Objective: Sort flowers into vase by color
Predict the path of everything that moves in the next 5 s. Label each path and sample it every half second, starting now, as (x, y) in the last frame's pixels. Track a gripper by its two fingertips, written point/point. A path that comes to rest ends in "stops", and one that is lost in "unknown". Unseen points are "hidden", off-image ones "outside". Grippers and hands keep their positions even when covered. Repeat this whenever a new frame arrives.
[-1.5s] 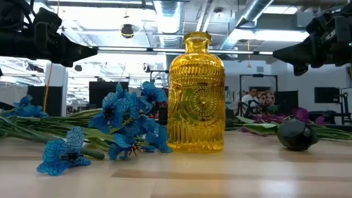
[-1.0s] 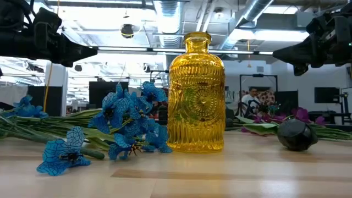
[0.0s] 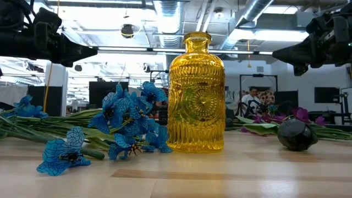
black tulip with green stem: (284, 133) (284, 133) (284, 133) (284, 133) (284, 133) (284, 133) (284, 133) (282, 133) (268, 133) (249, 129) (235, 103)
robot's right gripper: (274, 57)/(273, 58) (273, 52)/(273, 53) (277, 35)/(272, 45) (267, 44)/(260, 50) (276, 68)/(260, 70) (292, 119)/(267, 113) (281, 132)/(261, 124) (278, 131)/(267, 127) (276, 130)/(269, 127) (272, 128)/(272, 128) (259, 103)/(259, 103)

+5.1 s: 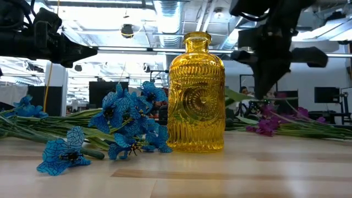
black tulip with green stem: (232, 97) (222, 52) (211, 7) (196, 9) (193, 19) (193, 19) (187, 30) (189, 35) (199, 57) stops
robot's left gripper: (97, 54)/(97, 54) (97, 54)/(97, 54) (97, 54)/(97, 54) (97, 54)/(97, 54) (97, 54)/(97, 54) (97, 54)/(97, 54) (97, 54)/(97, 54) (97, 54)/(97, 54) (97, 54)/(97, 54) (97, 57)/(97, 55) (94, 38)/(94, 27)
robot's right gripper: (259, 98)/(258, 98) (248, 64)/(248, 64) (215, 21)/(215, 21) (194, 23)/(194, 23) (190, 35)/(190, 36) (189, 36)/(189, 36) (186, 50)/(186, 50) (187, 55)/(188, 56) (186, 63)/(189, 65) (194, 70)/(200, 72) (218, 67)/(222, 69)

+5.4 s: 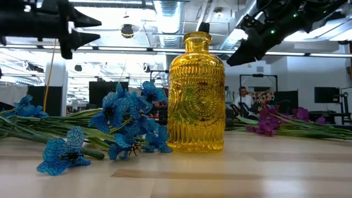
blue flower bunch: hidden hidden hidden hidden hidden hidden hidden hidden (140, 56) (139, 30) (159, 12)
robot's left gripper: (101, 36)/(103, 25) (114, 53)/(120, 46) (110, 82)/(118, 77) (105, 106)/(115, 103) (103, 117)/(113, 115) (102, 128)/(112, 128) (105, 128)/(108, 128) (121, 116)/(121, 116) (139, 69)/(139, 69) (144, 29)/(144, 29) (165, 11)/(165, 11)
robot's right gripper: (227, 62)/(230, 65) (231, 68)/(234, 70) stops

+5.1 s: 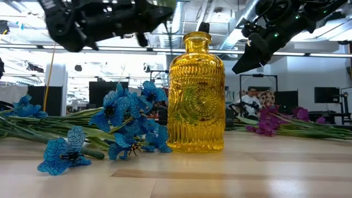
blue flower bunch: (164, 9) (175, 15) (187, 21) (198, 26) (200, 35) (203, 43) stops
robot's left gripper: (174, 10)/(174, 10) (193, 11)/(193, 11) (196, 20)/(196, 20) (199, 38)/(199, 38) (197, 45)/(200, 42) (189, 50)/(192, 45) (160, 42)/(162, 38) (151, 48)/(153, 45) (151, 49)/(153, 46) (149, 52)/(151, 49) (149, 53)/(150, 50)
robot's right gripper: (232, 70)/(235, 72) (232, 70)/(235, 72) (233, 70)/(235, 72) (233, 70)/(235, 72) (232, 70)/(235, 72) (234, 71)/(237, 74) (250, 71)/(254, 76) (281, 69)/(288, 77) (319, 99)/(327, 101) (334, 128)/(343, 124) (342, 147)/(350, 139)

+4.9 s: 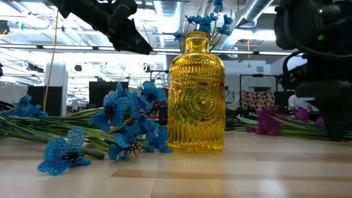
purple flower bunch: (297, 127) (295, 127) (291, 124) (291, 92) (290, 56) hidden hidden (213, 9) (196, 13) (203, 17) (202, 25)
robot's left gripper: (149, 53)/(150, 50) (149, 53)/(150, 50) (139, 41)/(140, 37) (136, 45)/(137, 41) stops
robot's right gripper: (339, 143)/(347, 136) (344, 149)/(348, 145) (348, 137)/(349, 137) (340, 91)/(341, 92) (334, 53)/(334, 55) outside outside outside outside outside outside

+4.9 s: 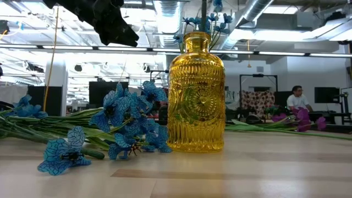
purple flower bunch: (203, 25) (198, 27) (194, 30) (192, 29) (191, 28) stops
robot's left gripper: (136, 45)/(138, 40) (136, 45)/(138, 40) (136, 45)/(137, 40) (136, 45)/(138, 40) (136, 45)/(137, 40) (135, 46)/(137, 41) (122, 62)/(128, 55) (86, 85)/(97, 80) (68, 106)/(82, 105) (58, 121)/(73, 122) (60, 122)/(72, 124)
robot's right gripper: outside outside outside outside outside/(197, 8) outside/(240, 4) (251, 36)/(248, 40) (251, 83)/(249, 82) (247, 89)/(249, 88) stops

